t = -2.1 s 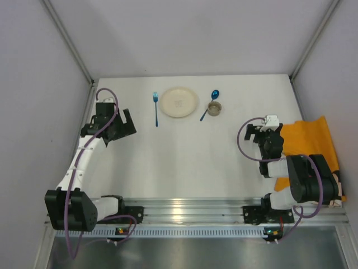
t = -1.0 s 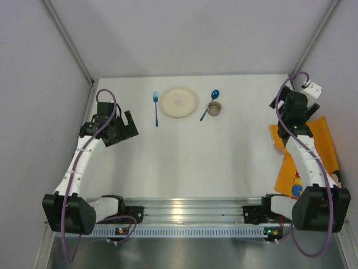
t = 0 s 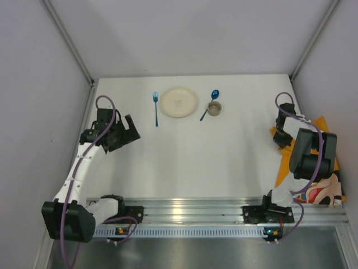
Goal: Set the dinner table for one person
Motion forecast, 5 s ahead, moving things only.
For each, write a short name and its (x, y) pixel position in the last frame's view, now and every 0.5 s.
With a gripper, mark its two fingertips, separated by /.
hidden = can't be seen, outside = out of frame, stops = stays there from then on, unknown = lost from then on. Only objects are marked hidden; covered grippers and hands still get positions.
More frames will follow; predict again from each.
orange Mickey Mouse placemat: (309, 160) (264, 159) (217, 156) (207, 158) (207, 158) (205, 158) (201, 157) stops
small beige cup: (214, 108) (214, 108) (214, 108) (214, 108) (214, 108) (214, 108) (214, 108) (214, 108) (210, 105) (215, 104) (241, 127)
robot's left gripper: (122, 145)/(139, 137) (118, 144)/(136, 136) (113, 145)/(132, 137) (117, 146)/(135, 138) (151, 163)/(168, 157) (152, 162)/(169, 158) (136, 144)/(154, 141) (138, 138)/(156, 133) (137, 142)/(155, 138) (139, 134)/(157, 130) (140, 129)/(158, 126)
robot's right gripper: (282, 147)/(282, 147) (213, 142)/(213, 142) (152, 135)/(158, 139) (165, 130)/(178, 139) (219, 133)/(234, 142) (226, 132)/(242, 141) (219, 109)/(232, 119) (215, 102)/(223, 107) (217, 106)/(217, 106) (223, 103)/(224, 103) (251, 129)/(251, 129)

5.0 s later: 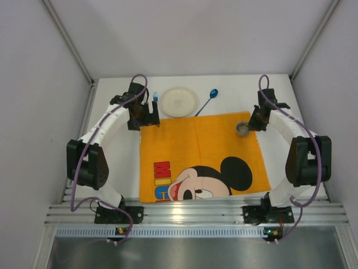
cream plate: (178, 102) (178, 102) (178, 102) (178, 102) (178, 102) (178, 102) (178, 102) (178, 102) (178, 101) (178, 99) (185, 110)
blue fork: (156, 108) (156, 108) (156, 108) (156, 108) (156, 108) (149, 98) (146, 108) (154, 150) (154, 162) stops
small beige cup: (243, 129) (235, 127) (235, 129) stops
robot's left gripper: (140, 129)/(158, 126) (139, 115)/(157, 112) (140, 111)/(156, 109) (145, 116)/(157, 114) (154, 109)/(156, 109) (150, 99)/(150, 99) (138, 85)/(138, 85) (152, 148)/(152, 148) (154, 160)/(154, 160) (147, 162)/(160, 158) (145, 143)/(161, 139)
robot's right gripper: (250, 129)/(251, 129) (244, 128)/(244, 128) (239, 122)/(252, 129) (246, 132)/(258, 137) (251, 137)/(261, 142) (248, 120)/(258, 125) (193, 92)/(202, 95) (189, 104)/(198, 107) (190, 105)/(196, 108) (193, 106)/(193, 106) (200, 102)/(200, 102)

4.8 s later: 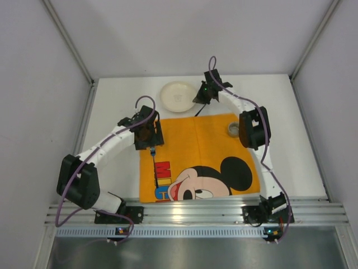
cream plate: (178, 96) (194, 132) (198, 148) (198, 154) stops
blue spoon: (207, 101) (207, 101) (207, 101) (207, 101) (207, 101) (206, 101) (210, 102) (214, 94) (229, 115) (231, 156) (228, 157)
robot's left gripper: (146, 148)/(161, 145) (144, 136)/(160, 133) (143, 129)/(159, 126) (141, 131)/(157, 128) (143, 134)/(158, 130) (138, 138)/(154, 134) (137, 136)/(153, 131) (138, 135)/(154, 131) (140, 134)/(155, 130) stops
robot's right gripper: (194, 101)/(195, 101) (215, 127)/(215, 127) (214, 153)/(219, 154) (206, 108)/(219, 110) (206, 97)/(215, 100) (206, 99)/(208, 100) (211, 102)/(211, 102) (215, 89)/(215, 89) (231, 107)/(231, 107) (230, 150)/(230, 150) (227, 152)/(227, 152)

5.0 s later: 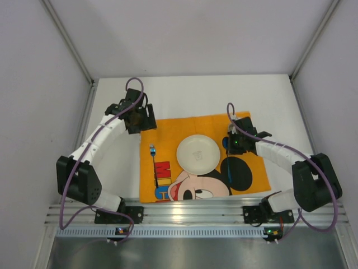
orange Mickey Mouse placemat: (201, 157) (201, 157) (201, 157) (201, 157) (200, 156) (197, 152) (193, 148) (189, 143) stops
cream plate: (198, 155) (198, 155) (198, 155) (198, 155) (197, 153) (194, 149) (190, 144) (186, 140) stops
blue fork: (154, 164) (154, 164) (154, 164) (154, 164) (154, 161) (151, 155) (147, 151) (144, 146) stops
blue spoon: (228, 157) (228, 159) (228, 159) (228, 159) (227, 158) (223, 155) (219, 151) (215, 146) stops
small beige cup: (235, 129) (235, 129) (235, 129) (235, 129) (235, 129) (233, 127) (229, 123) (225, 119) stops
robot's left gripper: (140, 131)/(155, 128) (136, 131)/(151, 127) (132, 134)/(146, 131) (137, 131)/(147, 128) (142, 126)/(142, 126) (141, 119)/(141, 119) (137, 111)/(137, 111) (122, 111)/(136, 105) (101, 120)/(118, 112) (104, 144)/(120, 136) (116, 138)/(129, 133)
robot's right gripper: (227, 152)/(227, 152) (227, 152)/(230, 152) (236, 114)/(246, 116) (241, 107)/(250, 110) (245, 116)/(251, 118) (243, 114)/(244, 114) (240, 109)/(240, 109) (239, 103)/(250, 108) (243, 99)/(256, 104) (236, 114)/(251, 120) (235, 120)/(249, 127)

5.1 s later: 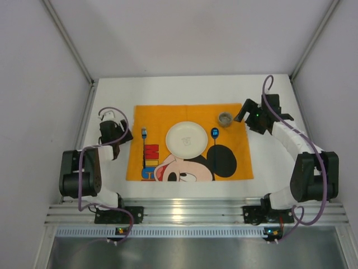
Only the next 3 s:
robot's left gripper: (118, 136)/(131, 132) (128, 132)/(142, 132) (126, 130)/(139, 130) (118, 130)/(133, 128) (120, 132)/(137, 131) stops
robot's right gripper: (235, 119)/(250, 128) (240, 120)/(257, 126) (242, 120)/(259, 126) (243, 123)/(260, 129) (251, 114)/(270, 119) (259, 130)/(278, 136) (251, 125)/(271, 126)

